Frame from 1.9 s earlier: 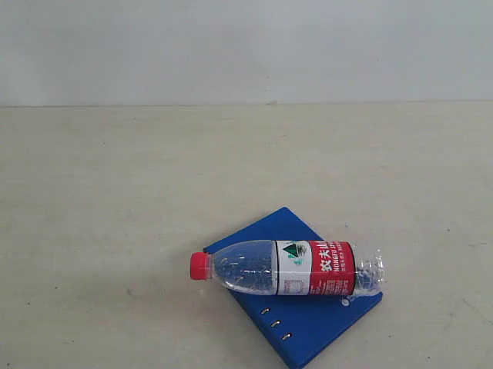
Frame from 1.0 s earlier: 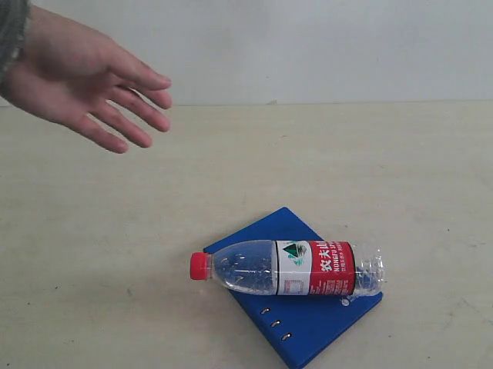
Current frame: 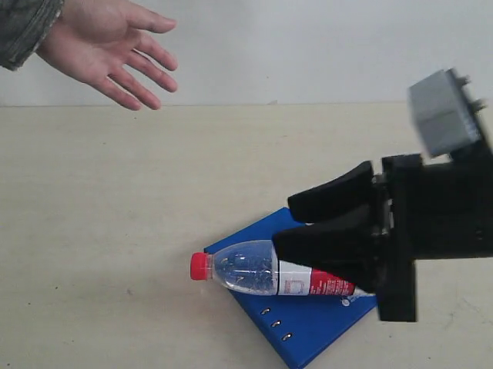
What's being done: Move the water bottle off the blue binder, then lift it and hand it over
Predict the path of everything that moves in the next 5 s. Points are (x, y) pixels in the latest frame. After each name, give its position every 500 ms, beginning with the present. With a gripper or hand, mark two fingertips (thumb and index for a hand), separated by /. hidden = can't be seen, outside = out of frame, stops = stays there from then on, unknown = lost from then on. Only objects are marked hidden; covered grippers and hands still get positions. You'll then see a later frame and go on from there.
clear water bottle with red label: (290, 268) (290, 268) (296, 267) hidden hidden (299, 265) hidden hidden hidden (419, 131) (465, 128)
right gripper: (274, 244)/(290, 206) (235, 265)/(240, 196) (227, 280)/(231, 218) (226, 313)/(229, 252) (227, 316)/(230, 258) (226, 296)/(228, 242) (227, 286)/(226, 254) (230, 280)/(227, 252) (322, 179)/(328, 159) (403, 111)/(415, 98) (466, 90)/(480, 83)
human hand: (174, 24)/(176, 66) (173, 0)/(183, 9) (180, 0)/(189, 4) (174, 0)/(183, 1) (180, 0)/(189, 0) (196, 0)/(207, 0) (206, 0)/(216, 2) (214, 0)/(223, 12) (212, 0)/(222, 7) (212, 0)/(222, 6) (214, 0)/(224, 10)

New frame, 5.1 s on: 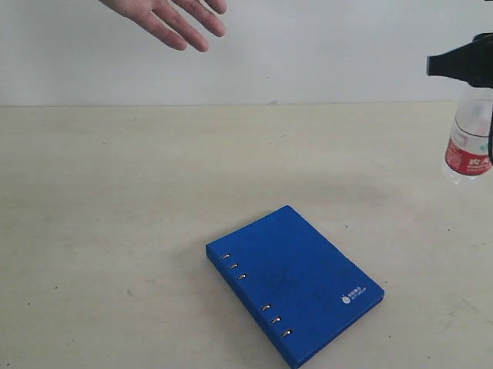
clear water bottle with red label: (475, 128) (454, 150) (454, 150) (460, 149) (465, 148) stops
right gripper: (479, 86)/(491, 80) (454, 106)/(472, 101) (448, 103)/(478, 100) outside outside outside outside (324, 251)/(360, 227) (324, 236)/(360, 213) (324, 236)/(360, 213) (323, 238)/(358, 220)
human hand: (214, 0)/(225, 11) (206, 0)/(218, 23) (208, 0)/(220, 23) (209, 0)/(221, 20) (210, 0)/(223, 17) (193, 0)/(210, 10) (176, 0)/(197, 4) outside outside outside outside

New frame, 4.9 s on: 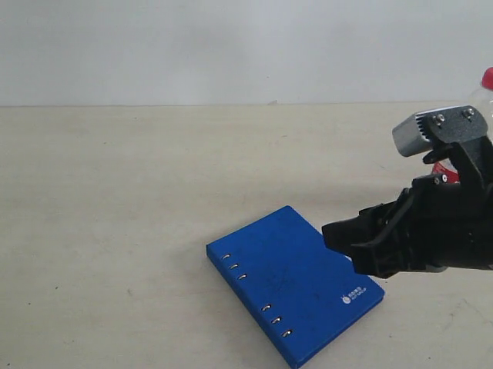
blue binder: (294, 283) (294, 283) (294, 283) (294, 283) (294, 283) (294, 283) (294, 283) (278, 292) (253, 300) (243, 296) (237, 288)
left gripper: outside outside outside (77, 229)/(75, 223) (118, 245)/(117, 240) (173, 251)/(173, 247) (199, 242)/(191, 250) (199, 238)/(185, 253) stops
right gripper: (324, 234)/(360, 214) (323, 254)/(348, 241) (319, 259)/(347, 242) (314, 264)/(346, 243) (323, 254)/(344, 234) (322, 244)/(338, 224) (329, 246)/(338, 228) (311, 262)/(322, 250) (282, 272)/(299, 267) (266, 283)/(284, 277) (251, 296)/(269, 288)
human hand: outside outside outside outside outside outside (158, 0)/(183, 0) (148, 30)/(175, 41) (140, 53)/(180, 69) (142, 55)/(184, 70) (146, 57)/(185, 69)

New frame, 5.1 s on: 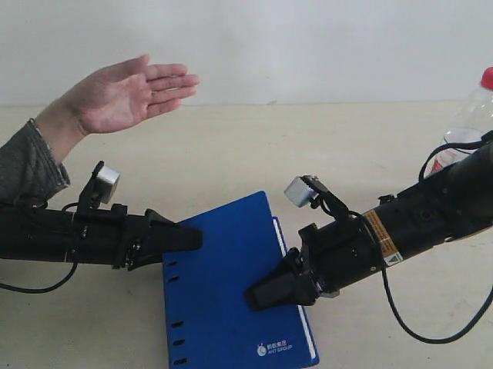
blue binder: (236, 287) (242, 269) (251, 262) (270, 266) (272, 257) (264, 267) (264, 267) (264, 268) (264, 270) stops
left gripper: (201, 239)/(186, 251) (203, 232)/(188, 244) (224, 236)/(210, 241) (262, 236)/(248, 234) (265, 231)/(251, 228) (254, 241)/(240, 241) (248, 248)/(235, 246) (242, 254)/(229, 251) (236, 262)/(225, 258) (235, 272)/(223, 266) (238, 267)/(226, 263)
right gripper: (248, 298)/(266, 291) (256, 275)/(272, 271) (263, 264)/(278, 263) (272, 274)/(287, 271) (275, 269)/(289, 266) (267, 287)/(283, 278) (267, 282)/(282, 274) (267, 277)/(281, 271) (267, 273)/(281, 267) stops
human hand: (147, 57)/(186, 69) (169, 77)/(205, 88) (166, 74)/(205, 84) (169, 83)/(209, 91) (176, 91)/(211, 98) (183, 103)/(215, 108) (185, 108)/(217, 114) (188, 112)/(220, 119) (190, 116)/(222, 123) stops

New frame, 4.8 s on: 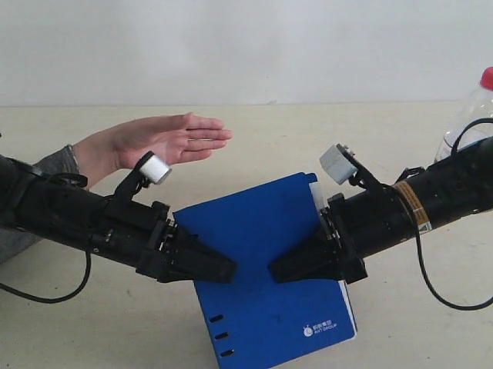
blue binder: (264, 273) (263, 271) (264, 265) (262, 266) (258, 251) (237, 207) (215, 163) (194, 113) (172, 62) (150, 11) (116, 6)
left gripper: (234, 271)/(223, 266) (243, 260)/(231, 258) (206, 195)/(193, 194) (153, 145)/(149, 108) (161, 160)/(128, 106) (162, 198)/(131, 143) (163, 235)/(135, 181) (161, 241)/(133, 186) (158, 238)/(129, 183) (156, 236)/(126, 181) (147, 235)/(115, 180)
right gripper: (271, 271)/(284, 266) (267, 270)/(280, 265) (264, 264)/(278, 261) (265, 265)/(279, 261) (262, 251)/(276, 248) (237, 207)/(248, 210) (212, 163)/(221, 171) (206, 150)/(216, 162) (205, 146)/(216, 161) (203, 141)/(216, 160) outside
human hand: (190, 115)/(223, 124) (190, 111)/(221, 121) (190, 112)/(221, 122) (185, 104)/(219, 118) (169, 79)/(200, 101) (172, 116)/(195, 121) (174, 153)/(190, 142) (164, 117)/(177, 104) (151, 63)/(161, 52) (138, 8)/(146, 0) outside

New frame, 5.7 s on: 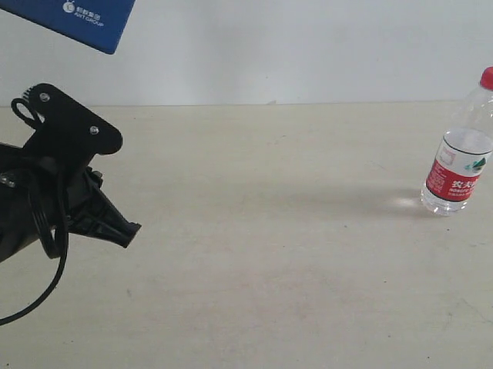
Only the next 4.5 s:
blue binder: (68, 0) (28, 0) (13, 0) (9, 0) (0, 0) (0, 0) (16, 0) (55, 0) (90, 3) (108, 17)
left gripper: (134, 234)/(100, 178) (121, 207)/(92, 147) (117, 197)/(93, 134) (124, 203)/(108, 139) (103, 184)/(88, 125) outside outside outside outside outside

